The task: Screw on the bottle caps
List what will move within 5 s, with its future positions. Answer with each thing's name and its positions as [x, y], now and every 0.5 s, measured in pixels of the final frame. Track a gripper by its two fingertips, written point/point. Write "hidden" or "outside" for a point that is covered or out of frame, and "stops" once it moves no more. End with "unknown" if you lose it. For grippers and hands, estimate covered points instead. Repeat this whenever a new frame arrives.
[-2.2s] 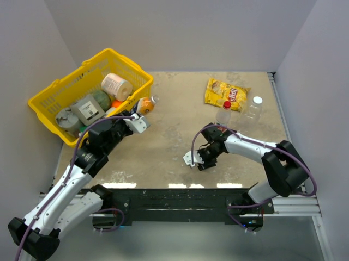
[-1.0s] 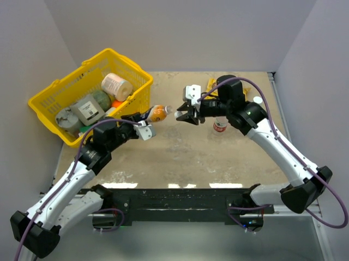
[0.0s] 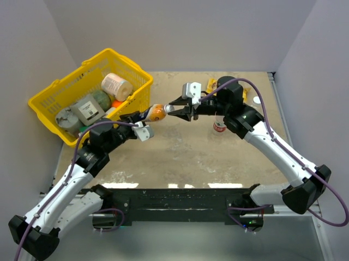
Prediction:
orange drink bottle: [148, 115] [146, 115] [143, 113] [140, 107] [141, 99] [141, 93] [140, 100] [151, 110] [152, 109] [152, 106] [151, 107]
white bottle cap: [171, 109] [168, 108] [166, 106] [166, 101] [171, 92] [171, 89] [186, 89] [188, 109] [187, 112] [187, 113] [187, 109]
robot's left gripper: [139, 112]/[143, 120] [137, 111]/[142, 119] [135, 109]/[140, 117] [132, 99]/[136, 106] [140, 94]/[141, 98] [134, 86]/[140, 92] [132, 98]/[137, 106] [146, 104]/[149, 111] [149, 103]/[150, 111] [147, 100]/[150, 107] [147, 101]/[149, 108]
robot's right gripper: [168, 112]/[169, 105] [167, 111]/[168, 104] [165, 111]/[166, 105] [164, 103]/[166, 99] [169, 85]/[171, 86] [169, 86]/[169, 86] [191, 96]/[191, 88] [187, 112]/[187, 104] [186, 116]/[185, 109] [186, 116]/[185, 109] [186, 113]/[186, 105]

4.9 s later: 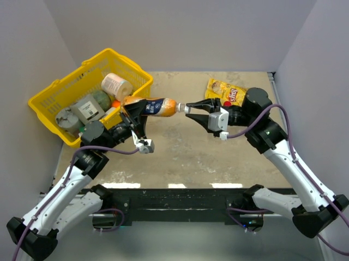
orange drink bottle: [151, 107] [151, 107] [150, 107] [150, 107] [150, 107] [148, 107] [144, 103] [139, 97] [139, 95] [142, 94] [145, 92]
white bottle cap: [188, 109] [186, 110] [185, 110] [185, 110] [184, 109] [181, 107] [177, 100] [172, 89] [171, 84] [173, 82] [174, 79]
robot's left gripper: [147, 101]/[149, 108] [146, 101]/[149, 108] [147, 102]/[149, 109] [147, 102]/[150, 109] [147, 102]/[150, 108] [144, 103]/[148, 108] [140, 98]/[144, 102] [136, 94]/[140, 98] [138, 93]/[141, 96] [144, 93]/[144, 94] [147, 94]/[147, 95]
robot's right gripper: [186, 113]/[186, 105] [184, 114]/[184, 106] [184, 114]/[184, 106] [184, 114]/[184, 106] [183, 113]/[183, 105] [179, 111]/[179, 103] [175, 99]/[175, 91] [170, 89]/[170, 84] [170, 85]/[171, 83] [171, 78]/[172, 78] [173, 77]/[174, 78]

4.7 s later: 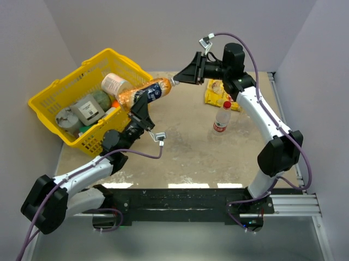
orange drink bottle: [145, 93] [143, 94] [143, 103] [153, 111] [157, 115] [159, 114] [159, 114] [159, 114] [159, 114] [158, 110] [153, 102]
white bottle cap: [175, 81] [171, 80] [167, 88] [178, 101] [185, 108] [187, 109] [188, 109] [188, 108] [188, 108] [187, 105] [183, 95]
robot's left gripper: [147, 94]/[147, 95] [143, 89]/[145, 93] [139, 105]/[143, 111] [148, 110]/[151, 117] [153, 112]/[156, 120] [155, 113]/[157, 121] [155, 112]/[157, 120] [155, 112]/[157, 120] [155, 112]/[157, 120] [155, 108]/[157, 115] [153, 101]/[155, 107]
robot's right gripper: [173, 79]/[175, 80] [171, 75]/[176, 80] [189, 74]/[192, 62] [194, 96]/[195, 80] [194, 114]/[190, 101] [191, 114]/[188, 104] [189, 112]/[187, 107] [188, 113]/[187, 106] [188, 111]/[187, 107] [187, 108]/[186, 102] [182, 98]/[181, 91]

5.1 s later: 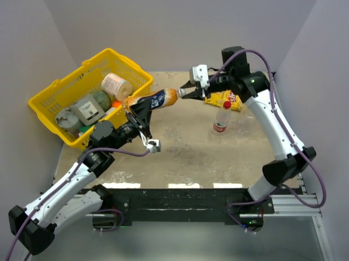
orange drink bottle: [152, 101] [149, 104] [154, 114] [157, 114] [155, 110] [153, 112] [153, 113] [155, 114] [154, 113] [153, 112] [154, 109]
white bottle cap: [182, 93] [179, 97] [183, 111] [185, 108] [182, 101] [182, 105] [184, 110] stops
robot's left gripper: [153, 102]/[154, 107] [153, 105]/[152, 108] [155, 114]/[155, 117] [154, 108]/[157, 115] [153, 109]/[156, 116] [149, 102]/[153, 110] [153, 114]/[154, 120] [155, 113]/[156, 119] [154, 112]/[155, 118] stops
robot's right gripper: [181, 96]/[180, 89] [177, 98]/[176, 92] [174, 94]/[172, 92] [202, 89]/[198, 69] [197, 25]/[203, 8] [202, 104]/[207, 79] [197, 117]/[196, 99] [186, 123]/[184, 108] [185, 116]/[184, 105] [185, 112]/[185, 104] [185, 111]/[183, 104]

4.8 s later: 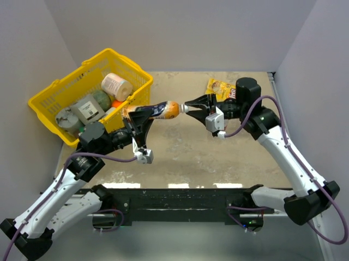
orange drink bottle: [153, 111] [155, 104] [149, 107] [150, 117] [153, 115] [154, 114] [152, 113] [146, 108] [141, 104] [152, 98] [155, 94]
white bottle cap: [185, 108] [185, 114] [179, 119] [177, 119] [180, 115] [180, 114] [178, 111] [172, 103] [169, 97] [168, 83] [173, 76]
robot's left gripper: [153, 111]/[154, 117] [156, 105]/[157, 109] [148, 106]/[149, 110] [148, 114]/[149, 121] [151, 112]/[153, 119] [151, 111]/[153, 118] [150, 110]/[152, 117] [143, 110]/[145, 115] [139, 104]/[142, 109] [143, 99]/[148, 104] [149, 93]/[154, 99]
robot's right gripper: [185, 112]/[184, 105] [187, 117]/[184, 110] [183, 114]/[182, 109] [191, 130]/[191, 106] [182, 121]/[181, 105] [181, 119]/[180, 108] [178, 113]/[177, 109] [170, 108]/[170, 102] [169, 101]/[169, 95] [182, 85]/[186, 75] [170, 83]/[174, 75]

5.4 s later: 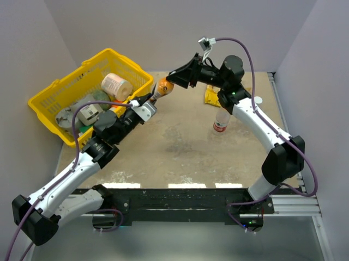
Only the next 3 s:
orange drink bottle: [158, 93] [162, 91] [219, 130] [234, 146] [231, 139] stops
white bottle cap: [172, 74] [176, 67] hidden hidden hidden hidden hidden
robot's left gripper: [151, 94]/[156, 99] [151, 96]/[165, 116] [144, 110]/[158, 129] stops
robot's right gripper: [167, 77]/[169, 74] [170, 71]/[173, 67] [212, 116]/[215, 110] [232, 133]/[236, 129] [230, 126]/[235, 121] [228, 129]/[237, 122] [228, 128]/[244, 116]

